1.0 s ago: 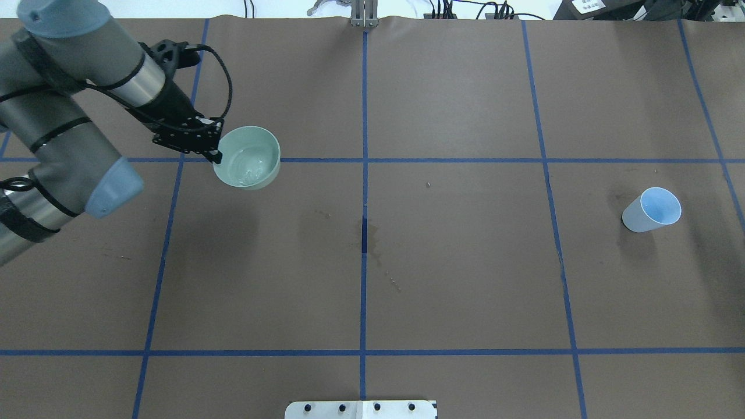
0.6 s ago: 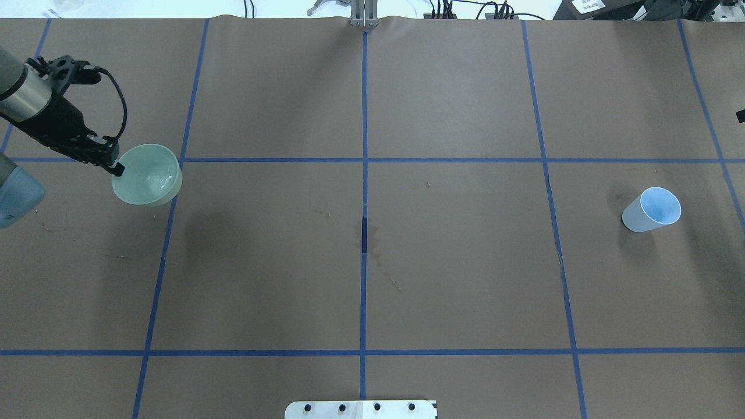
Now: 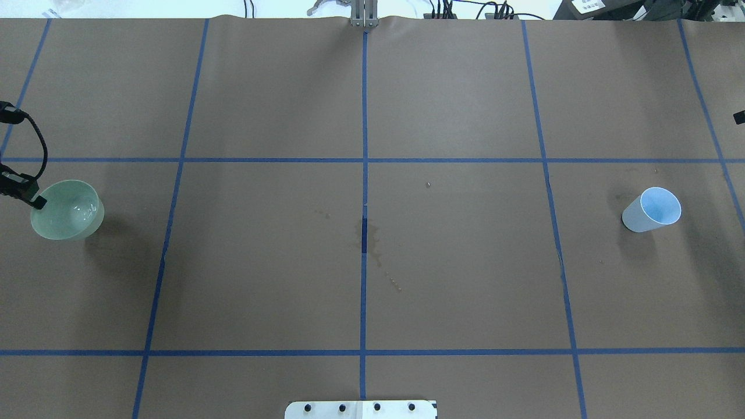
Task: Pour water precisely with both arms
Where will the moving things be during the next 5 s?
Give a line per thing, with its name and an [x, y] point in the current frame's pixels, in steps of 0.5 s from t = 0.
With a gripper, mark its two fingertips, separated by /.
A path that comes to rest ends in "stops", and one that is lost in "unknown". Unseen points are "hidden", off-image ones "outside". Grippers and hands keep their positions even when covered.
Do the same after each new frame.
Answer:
pale green bowl: [67, 211] [57, 224] stops
robot's left gripper: [41, 204]/[42, 204] [28, 218]/[28, 218] [6, 203]/[33, 208] outside outside outside outside outside outside outside outside
robot's right gripper: [738, 118]/outside [738, 117]/outside [738, 116]/outside outside outside outside outside outside outside outside outside

